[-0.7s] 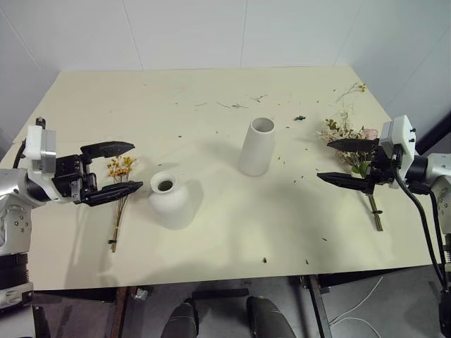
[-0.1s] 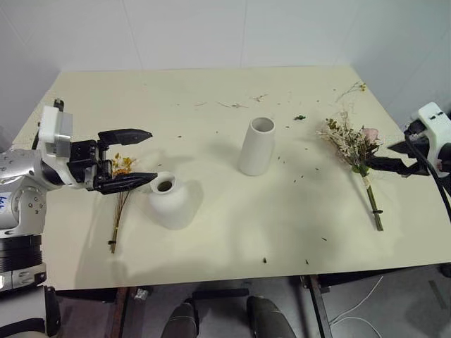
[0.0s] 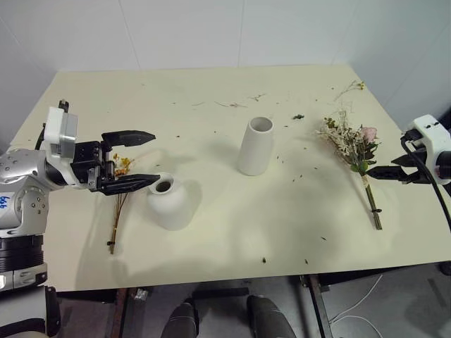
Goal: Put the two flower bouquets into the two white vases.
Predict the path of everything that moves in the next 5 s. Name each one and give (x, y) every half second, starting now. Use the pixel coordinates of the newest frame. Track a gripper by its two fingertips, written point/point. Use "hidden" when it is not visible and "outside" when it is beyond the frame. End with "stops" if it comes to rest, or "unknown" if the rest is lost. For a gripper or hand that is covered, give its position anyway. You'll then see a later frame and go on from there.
pink rose bouquet: (353, 156) (349, 154) (344, 116) (339, 39) (316, 13) (281, 28) (283, 23) (269, 34) (245, 76) stops
left gripper: (156, 137)/(161, 177) (162, 132)/(169, 176) (161, 125)/(169, 169) (158, 117)/(171, 154) (154, 114)/(171, 147) (147, 113)/(167, 146) (147, 112)/(167, 144) (145, 111)/(167, 143) (139, 117)/(159, 144) (138, 155)/(142, 170) (139, 190)/(131, 194)
right gripper: (390, 161)/(366, 173) (365, 177)/(354, 182) (351, 156)/(346, 156) (324, 78)/(321, 74) (290, 48)/(287, 46) (261, 66)/(256, 68) (262, 61)/(258, 62) (264, 68)/(256, 72) (267, 91)/(253, 106) (280, 122)/(276, 151) (288, 147)/(292, 188)

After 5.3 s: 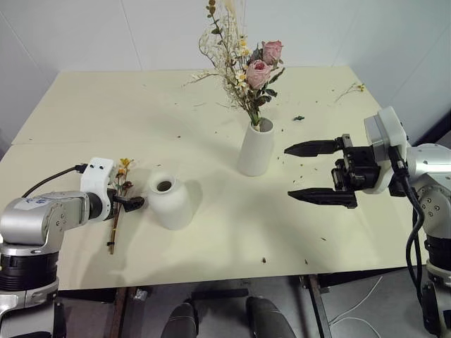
yellow and orange flower bouquet: (119, 196) (120, 197) (121, 198) (121, 198) (117, 196) (89, 69) (115, 46) (141, 65) (146, 75) (158, 105) (166, 147)
left gripper: (144, 201)/(137, 204) (135, 187)/(128, 192) (128, 208)/(121, 213) (142, 213)/(136, 215) (117, 209)/(114, 211) (110, 104)/(109, 109) (134, 85)/(134, 90) (158, 112)/(157, 117) (165, 122)/(163, 126) (169, 136)/(172, 144) (150, 145)/(163, 165)
right gripper: (284, 151)/(288, 193) (279, 153)/(282, 192) (274, 150)/(278, 189) (273, 151)/(278, 191) (273, 160)/(280, 204) (276, 160)/(283, 203) (278, 151)/(280, 192) (279, 147)/(279, 187) (279, 144)/(278, 184) (279, 141)/(276, 179) (281, 139)/(278, 177)

